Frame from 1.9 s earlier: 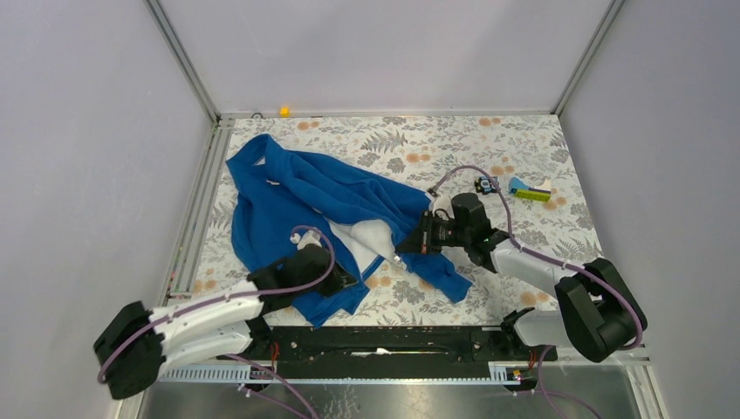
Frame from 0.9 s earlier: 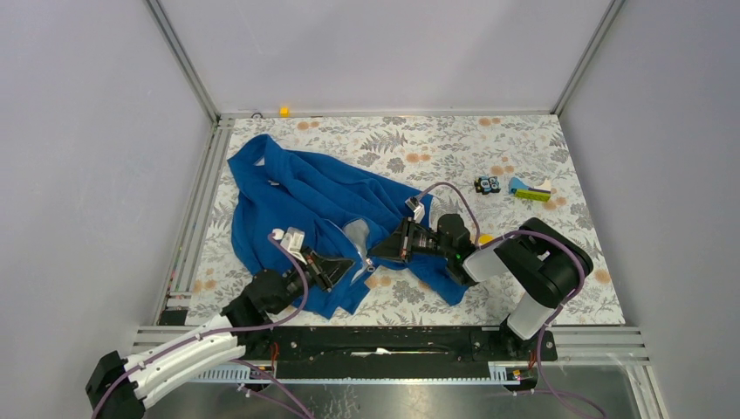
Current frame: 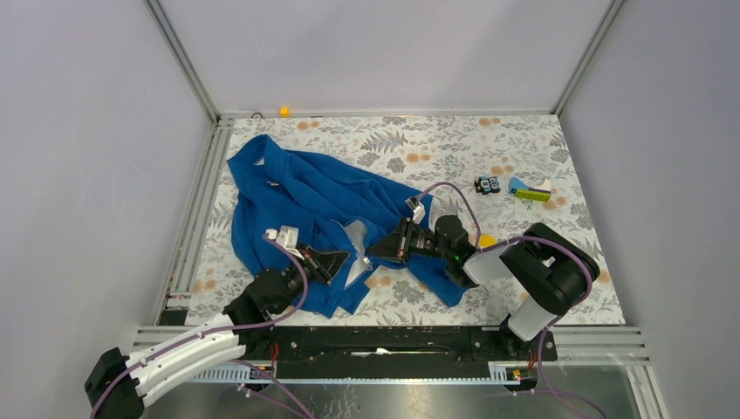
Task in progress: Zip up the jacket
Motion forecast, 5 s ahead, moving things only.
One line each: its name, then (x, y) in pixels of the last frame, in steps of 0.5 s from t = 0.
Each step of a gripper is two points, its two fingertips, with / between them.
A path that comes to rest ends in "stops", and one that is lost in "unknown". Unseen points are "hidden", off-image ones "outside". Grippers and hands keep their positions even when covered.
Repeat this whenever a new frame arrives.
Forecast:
robot's left gripper: (347, 250)/(347, 250) (348, 250)/(348, 250) (347, 249)/(347, 249) (347, 250)/(347, 250) (347, 250)/(348, 250) (348, 247)/(349, 247) (349, 246)/(349, 246) (351, 247)/(353, 247) (355, 251)/(355, 251) (358, 252)/(358, 252) (365, 257)/(365, 257)
robot's right gripper: (366, 250)/(366, 250) (364, 249)/(364, 249) (363, 248)/(363, 248) (362, 247)/(362, 247) (362, 245)/(362, 245) (361, 239)/(361, 239) (360, 236)/(360, 236) (360, 237)/(360, 237) (359, 237)/(359, 237) (355, 237)/(355, 237) (359, 243)/(359, 243)

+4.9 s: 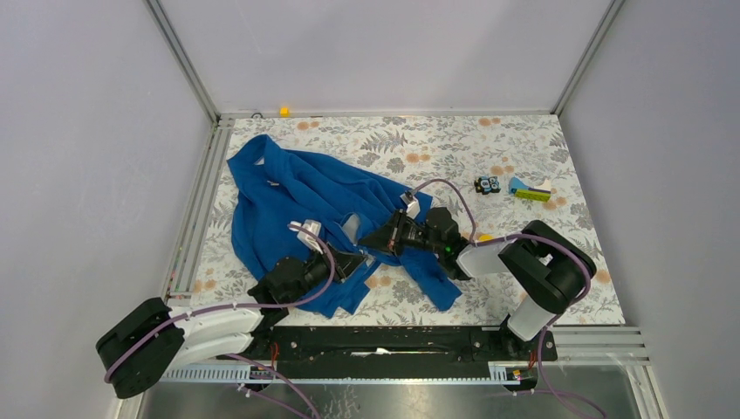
robot's left gripper: (365, 256)/(365, 256) (368, 270)/(368, 270) (369, 278)/(369, 278) (370, 278)/(370, 278) (370, 277)/(370, 277) (370, 278)/(370, 278) (370, 278)/(370, 278) (370, 278)/(370, 278) (373, 276)/(373, 276) (375, 284)/(375, 284) (374, 282)/(374, 282)
robot's right gripper: (358, 241)/(358, 241) (366, 256)/(378, 259) (377, 280)/(390, 280) (370, 283)/(379, 282) (369, 282)/(375, 282) (371, 282)/(375, 282) (374, 282)/(375, 283) (374, 283)/(374, 283) (370, 272)/(370, 272) (355, 249)/(355, 249) (351, 229)/(355, 229)

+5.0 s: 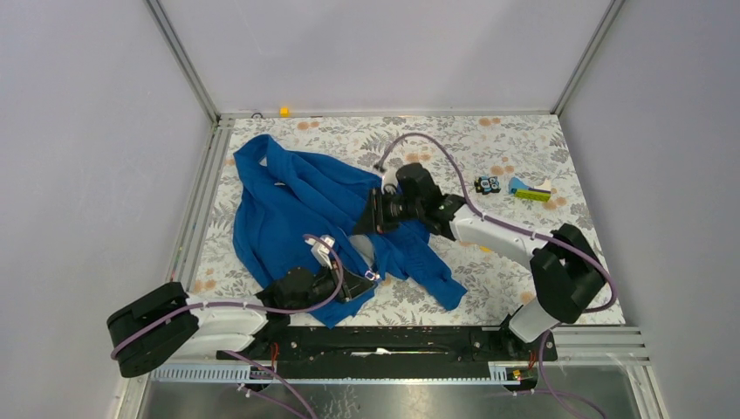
blue zip-up jacket: (326, 228) (326, 229) (326, 229) (326, 229) (326, 229) (326, 229) (326, 229) (326, 229) (328, 229) (332, 229) (346, 235)
robot's left gripper: (374, 282)/(374, 282) (372, 279)/(372, 279) (370, 281)/(371, 281) (370, 280)/(371, 280) (370, 280)/(371, 280) (369, 282)/(369, 282) (367, 282)/(368, 282) (366, 285)/(366, 285) (373, 288)/(374, 288) (375, 305)/(375, 305) (401, 320)/(402, 320)
robot's right gripper: (352, 231)/(356, 231) (380, 270)/(380, 251) (370, 271)/(362, 252) (371, 280)/(363, 266) (367, 281)/(360, 270) (363, 278)/(363, 278) (360, 260)/(360, 260) (345, 242)/(345, 242) (349, 224)/(349, 224) (307, 160)/(307, 160) (296, 123)/(296, 123)

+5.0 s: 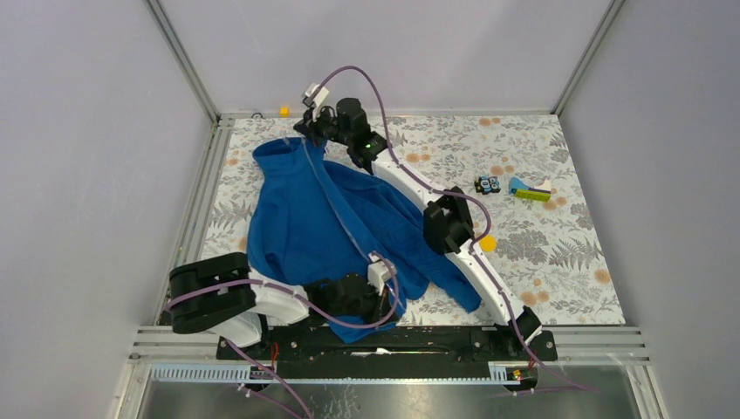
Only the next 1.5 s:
robot's left gripper: (399, 318)/(399, 318) (407, 315)/(407, 315) (393, 279)/(401, 281) (372, 233)/(392, 246)
robot's right gripper: (294, 127)/(294, 127) (301, 114)/(301, 114) (333, 115)/(362, 105) (432, 166)/(469, 157)

